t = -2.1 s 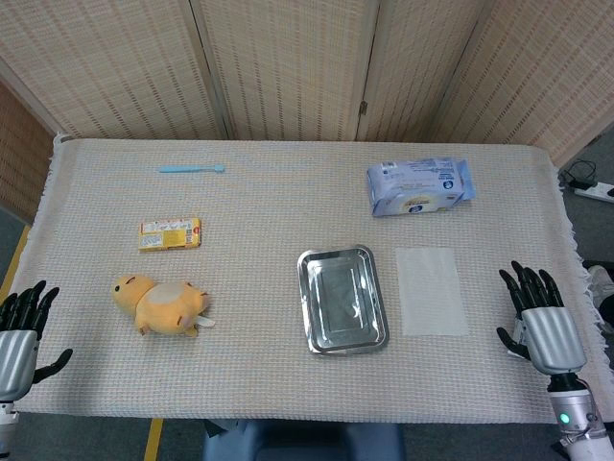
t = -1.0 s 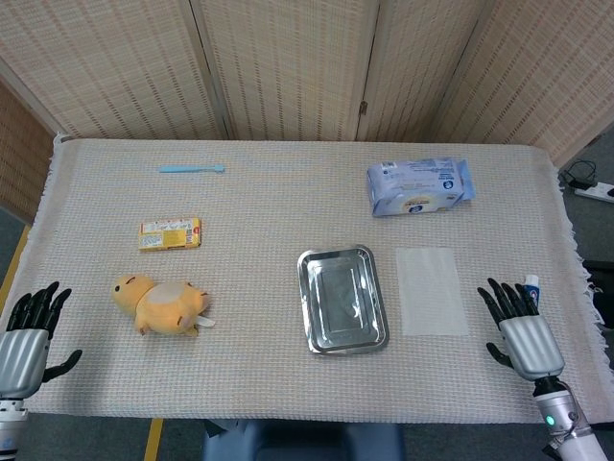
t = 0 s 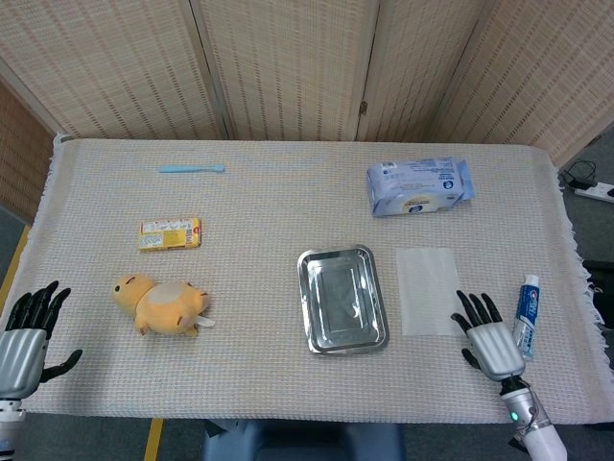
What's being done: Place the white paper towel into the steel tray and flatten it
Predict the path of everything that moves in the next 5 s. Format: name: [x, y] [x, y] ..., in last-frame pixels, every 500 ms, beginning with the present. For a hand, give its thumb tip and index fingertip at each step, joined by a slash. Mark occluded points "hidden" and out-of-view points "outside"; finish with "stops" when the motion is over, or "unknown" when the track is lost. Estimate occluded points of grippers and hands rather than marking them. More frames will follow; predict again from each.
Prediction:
white paper towel: [431, 291] [431, 291] [430, 289] [427, 283] [425, 281] [425, 281] [425, 278] [424, 270] [411, 266] [387, 256] [349, 250]
left robot hand: [81, 352]/[69, 290] [79, 351]/[67, 288] [79, 349]/[67, 287] [76, 348]/[64, 286] [75, 347]/[61, 285] [73, 346]/[59, 285] [73, 346]/[60, 285] [75, 345]/[62, 286] [77, 347]/[66, 287] [76, 347]/[64, 287] [68, 343]/[54, 284]
right robot hand: [463, 351]/[453, 316] [459, 342]/[450, 310] [458, 334]/[448, 305] [455, 327]/[448, 304] [452, 322]/[446, 304] [449, 320]/[446, 308] [448, 311]/[447, 303] [450, 295]/[450, 289] [436, 263]/[436, 256] [403, 231]/[403, 225] [360, 226]/[359, 220]

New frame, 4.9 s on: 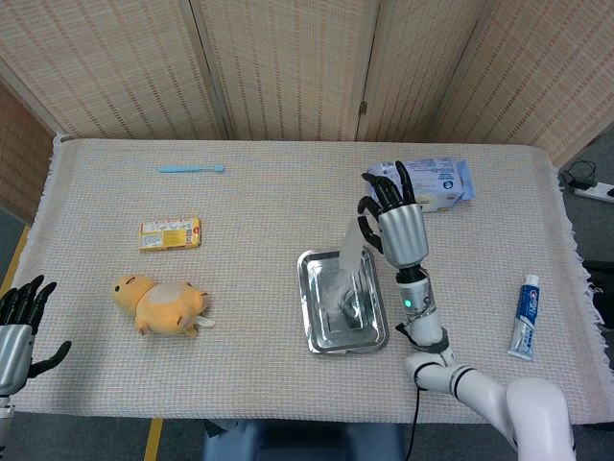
white paper towel: [353, 247] [335, 265] [340, 288] [344, 295] [344, 299] [341, 303] [333, 303] [331, 304] stops
right robot hand: [361, 218]/[361, 211] [356, 260]/[354, 254] [374, 304]/[370, 296] [383, 323]/[379, 313] [379, 332]/[375, 322] [369, 338]/[369, 327] [361, 339]/[363, 325] [362, 340]/[355, 312] [363, 341]/[346, 302] [357, 340]/[339, 298] [361, 345]/[335, 302]

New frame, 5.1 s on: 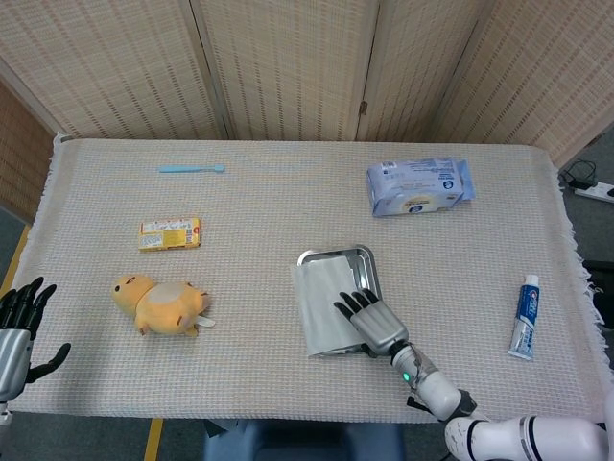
right robot hand: [362, 347]/[335, 303] [359, 347]/[334, 302] [345, 339]/[323, 293] [338, 327]/[312, 282] [334, 327]/[310, 281] [324, 336]/[303, 291] [322, 335]/[303, 292] [320, 329]/[302, 287] [329, 327]/[311, 283] [319, 327]/[301, 283] [319, 325]/[301, 283]

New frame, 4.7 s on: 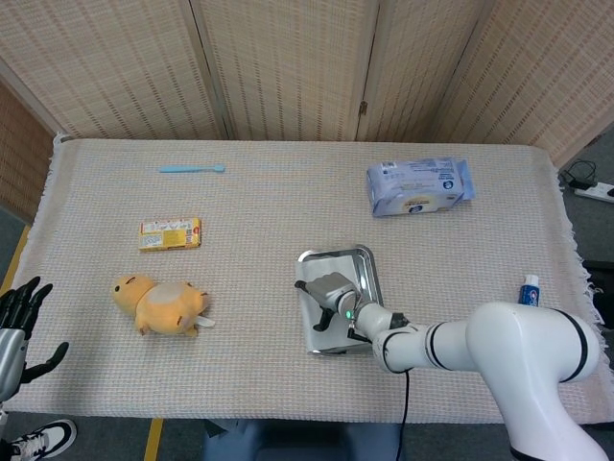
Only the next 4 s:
right robot hand: [315, 327]/[296, 285] [322, 324]/[305, 281] [331, 322]/[314, 279] [345, 323]/[328, 280] [358, 323]/[342, 279] [349, 323]/[332, 280] [340, 326]/[323, 283] [339, 323]/[322, 279] [337, 318]/[319, 272]

